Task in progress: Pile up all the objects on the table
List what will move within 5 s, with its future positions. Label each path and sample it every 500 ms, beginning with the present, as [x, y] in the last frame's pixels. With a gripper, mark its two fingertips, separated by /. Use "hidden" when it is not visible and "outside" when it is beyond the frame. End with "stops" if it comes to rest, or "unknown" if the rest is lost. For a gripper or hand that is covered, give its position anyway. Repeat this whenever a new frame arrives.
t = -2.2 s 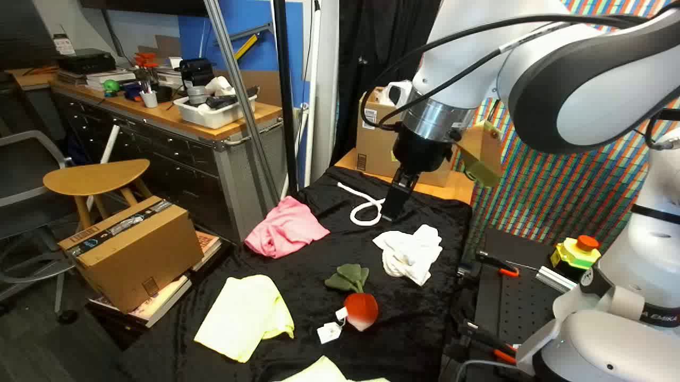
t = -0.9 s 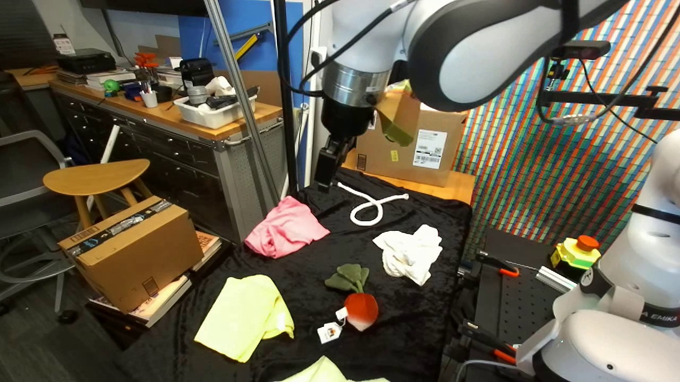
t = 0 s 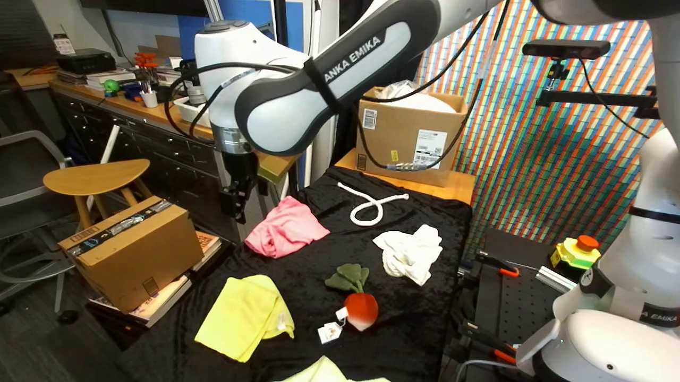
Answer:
gripper: [263, 193]/[242, 219] [265, 215]/[244, 239] [276, 225]/[255, 247] [287, 235]/[265, 255] [289, 241]/[266, 260] [290, 240]/[266, 258] [290, 233]/[265, 248] [291, 233]/[264, 247] [289, 238]/[268, 249] [281, 244]/[275, 247] [277, 244]/[275, 245]

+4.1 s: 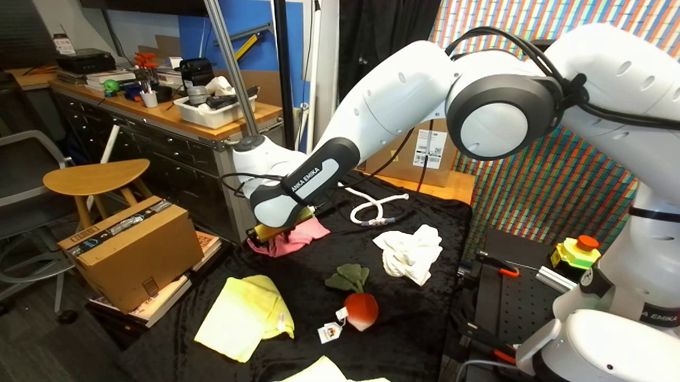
pink cloth: [286, 229] [285, 228] [285, 226] [287, 224] [298, 222] [312, 214] [327, 196] [352, 171] [363, 173] [368, 187] [363, 203]
gripper: [287, 239]/[270, 248] [279, 245]/[276, 246] [274, 242]/[272, 243] [279, 229]/[277, 230] [305, 223]/[303, 223] [329, 206]/[327, 206] [339, 173]/[337, 173] [357, 143]/[355, 143] [371, 144]/[369, 143] [369, 164]/[363, 162] [371, 172]/[349, 168]

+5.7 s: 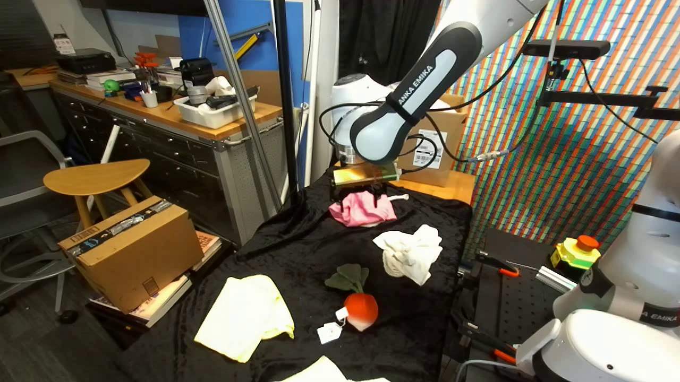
white cloth: [409, 254] [409, 254] [409, 254] [409, 254] [409, 254] [409, 254] [409, 253] [406, 250] [400, 236] [391, 211] [382, 186]
gripper: [374, 205]/[344, 210] [408, 220]/[379, 231] [418, 228]/[389, 242] [411, 241]/[384, 254] [421, 241]/[394, 253] [419, 243]/[398, 251] [411, 249]/[405, 251] [401, 246]/[398, 247] [384, 221]/[381, 220] [376, 186]/[373, 185] [384, 149]/[381, 148]

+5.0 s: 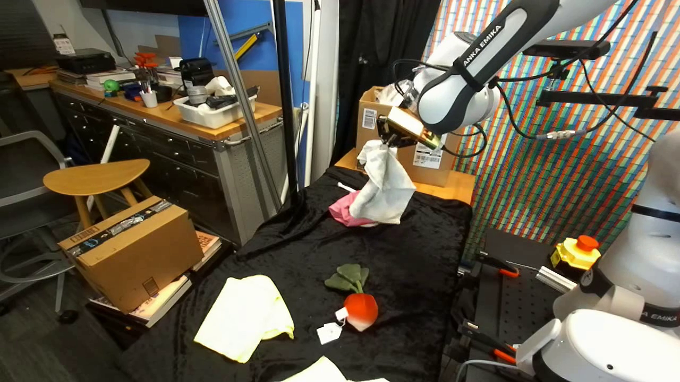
white cloth: [382, 186] [376, 168] [356, 181] [346, 211] [345, 213] [345, 213] [345, 213] [345, 213] [345, 213] [345, 213] hidden
gripper: [384, 149]/[381, 148] [373, 134]/[370, 133] [355, 144]/[349, 141] [375, 149]/[353, 144] [362, 165]/[330, 167] [334, 172]/[303, 184] [290, 184]/[263, 206] [271, 215]/[249, 242] [264, 238]/[243, 268] [265, 247]/[246, 277] [282, 262]/[267, 293]

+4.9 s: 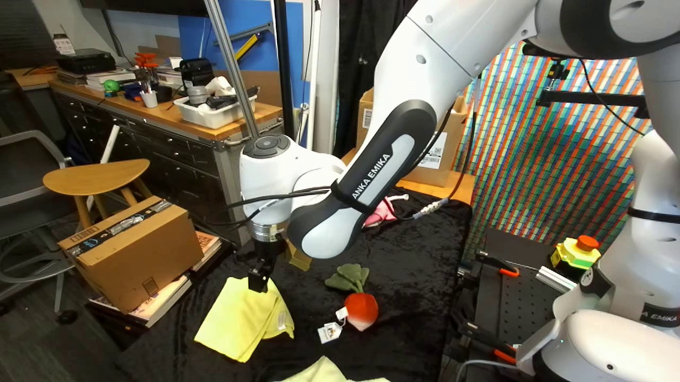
yellow cloth: [244, 316] [244, 316] [244, 316] [244, 316] [244, 316] [244, 316] [243, 315] [241, 310] [266, 274] [297, 235] [329, 211]
gripper: [279, 258]/[263, 288] [279, 273]/[267, 306] [278, 283]/[266, 317] [278, 288]/[265, 321] [277, 289]/[264, 322] [274, 297]/[266, 317] [268, 305]/[267, 308] [259, 294]/[258, 297] [276, 260]/[275, 263] [309, 224]/[308, 226] [343, 198]/[341, 200]

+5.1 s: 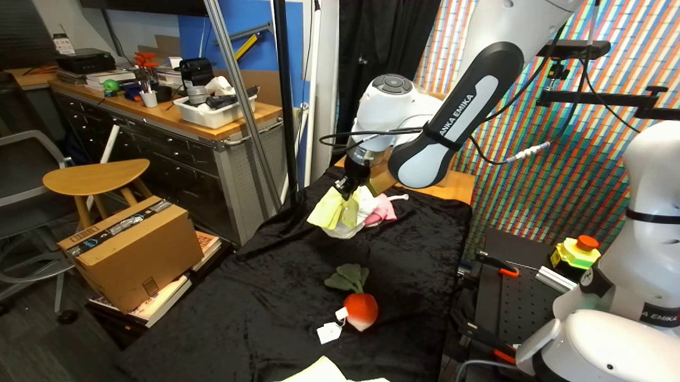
yellow cloth: [334, 208] [356, 210] [362, 221] [365, 232] stops
gripper: [347, 197]/[345, 198] [370, 199]/[368, 200] [382, 205]/[371, 211] [385, 205]/[360, 220] [368, 227]/[349, 252] [359, 254]/[348, 284] [350, 263]/[340, 293] [356, 271]/[348, 301] [354, 285]/[343, 313] [359, 287]/[348, 315] [358, 295]/[351, 312]

